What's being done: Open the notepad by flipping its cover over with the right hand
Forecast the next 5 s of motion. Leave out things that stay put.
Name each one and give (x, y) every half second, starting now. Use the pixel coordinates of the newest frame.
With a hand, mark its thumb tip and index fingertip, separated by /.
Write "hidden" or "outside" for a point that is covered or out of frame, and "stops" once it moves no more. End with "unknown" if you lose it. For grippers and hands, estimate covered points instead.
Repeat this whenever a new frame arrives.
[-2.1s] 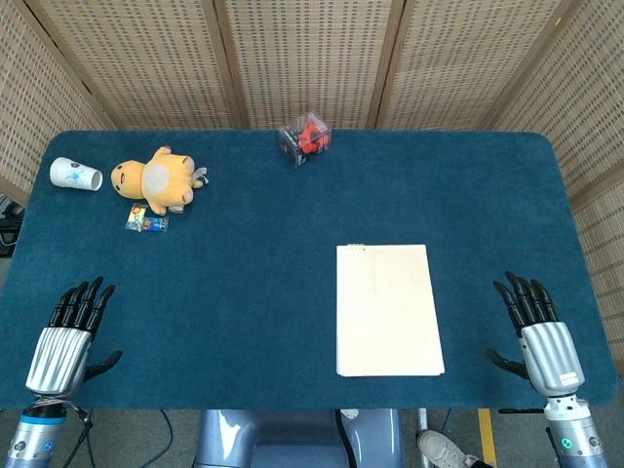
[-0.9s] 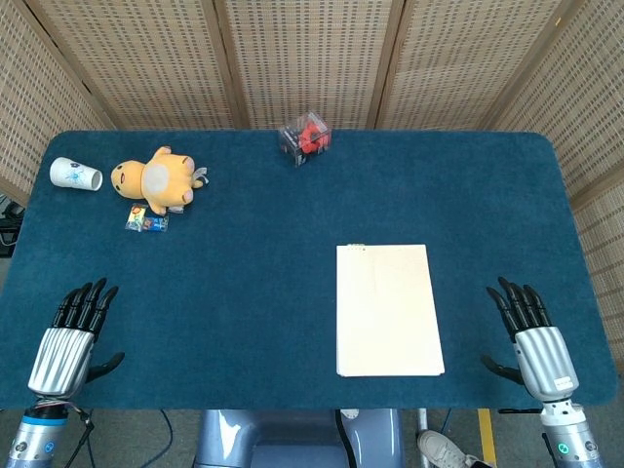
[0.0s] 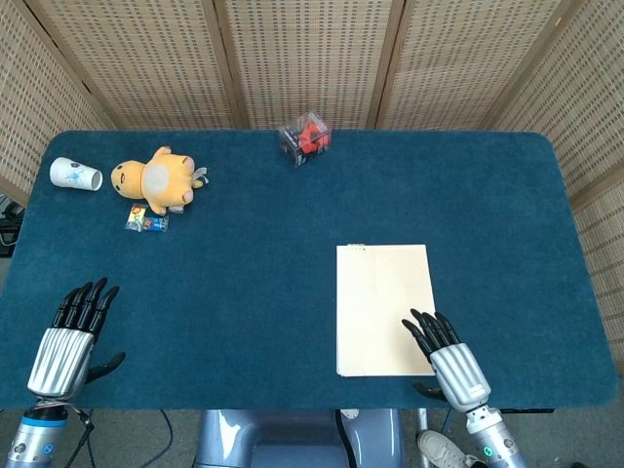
cream-covered notepad: (387, 311) (387, 311) (387, 311) (387, 311) (386, 309) (384, 290) (379, 278) (378, 272) (377, 261) (377, 251) (377, 250)
left robot hand: (124, 354)/(118, 287) (124, 353)/(117, 286) (126, 353)/(120, 287) (127, 354)/(121, 287) (127, 354)/(122, 288) (130, 356)/(125, 290) (130, 356)/(127, 290) (131, 355)/(127, 289) (131, 355)/(127, 289) (132, 355)/(129, 290) (135, 356)/(132, 291)
right robot hand: (413, 385)/(402, 320) (398, 376)/(389, 318) (394, 379)/(386, 322) (392, 379)/(385, 324) (394, 374)/(387, 320) (396, 352)/(389, 307) (390, 334)/(386, 289) (386, 327)/(381, 282) (388, 314)/(385, 267) (395, 294)/(392, 250) (401, 288)/(397, 243)

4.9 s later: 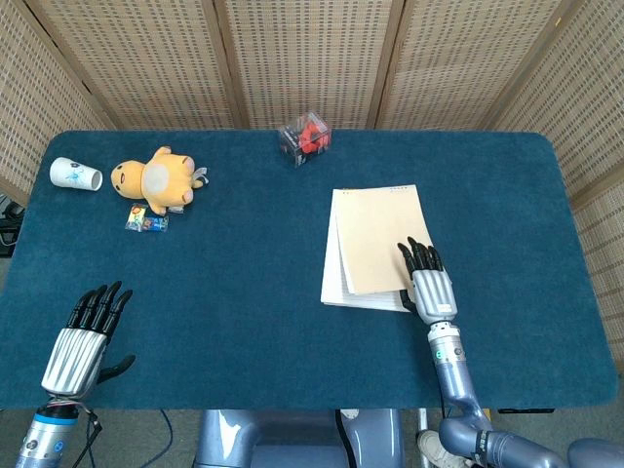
cream-covered notepad: (377, 250) (377, 250) (376, 251) (375, 250) (374, 249) (375, 253) (373, 266) (375, 284) (383, 299) (394, 311) (407, 323)
left robot hand: (135, 356)/(132, 291) (135, 357)/(134, 291) (136, 357)/(136, 292) (136, 357)/(136, 292) (137, 357)/(137, 292) (137, 359)/(138, 293) (137, 359)/(137, 293) (139, 360)/(140, 294) (140, 360)/(141, 295) stops
right robot hand: (402, 289)/(398, 244) (399, 288)/(394, 241) (397, 285)/(393, 252) (397, 280)/(398, 266) (396, 278)/(402, 271) (399, 297)/(404, 291) (393, 315)/(397, 306) (404, 336)/(407, 326) (420, 351)/(423, 341) (438, 364)/(439, 354) (457, 375)/(458, 364)

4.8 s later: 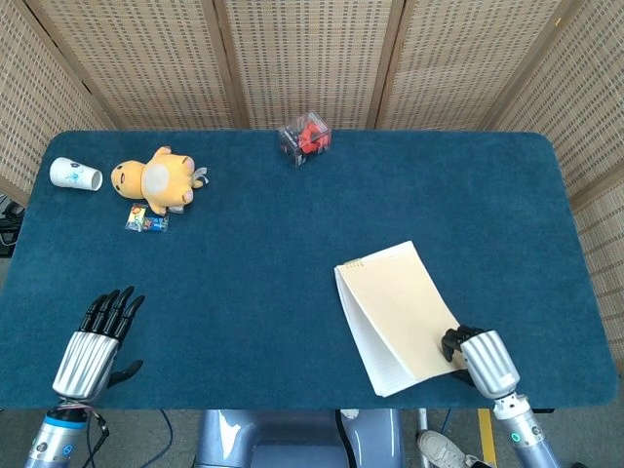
cream-covered notepad: (401, 319) (416, 329) (429, 339) (439, 349) (439, 346) (437, 339) (431, 330) (423, 323) (415, 319) (411, 314) (409, 306)
right robot hand: (449, 371)/(449, 361) (470, 381)/(471, 369) (487, 395)/(488, 382) (495, 407)/(498, 394) (486, 373)/(488, 361) (472, 326)/(473, 314) (450, 281)/(452, 270) (423, 254)/(426, 245) (402, 247)/(402, 231) (390, 253)/(381, 211) (387, 252)/(375, 189)

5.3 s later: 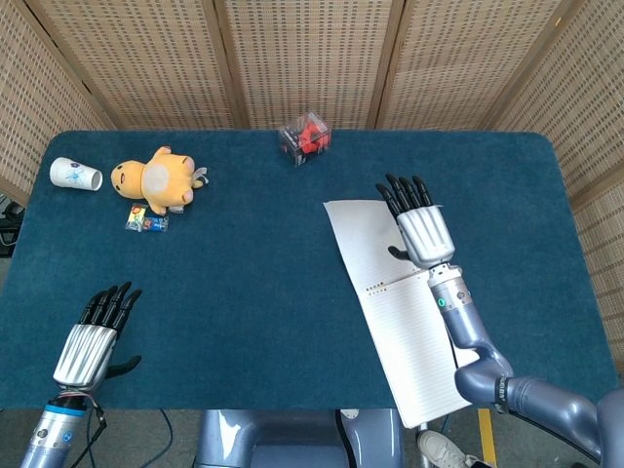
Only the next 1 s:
right robot hand: (388, 248)/(376, 184) (386, 237)/(374, 172) (417, 264)/(408, 198)

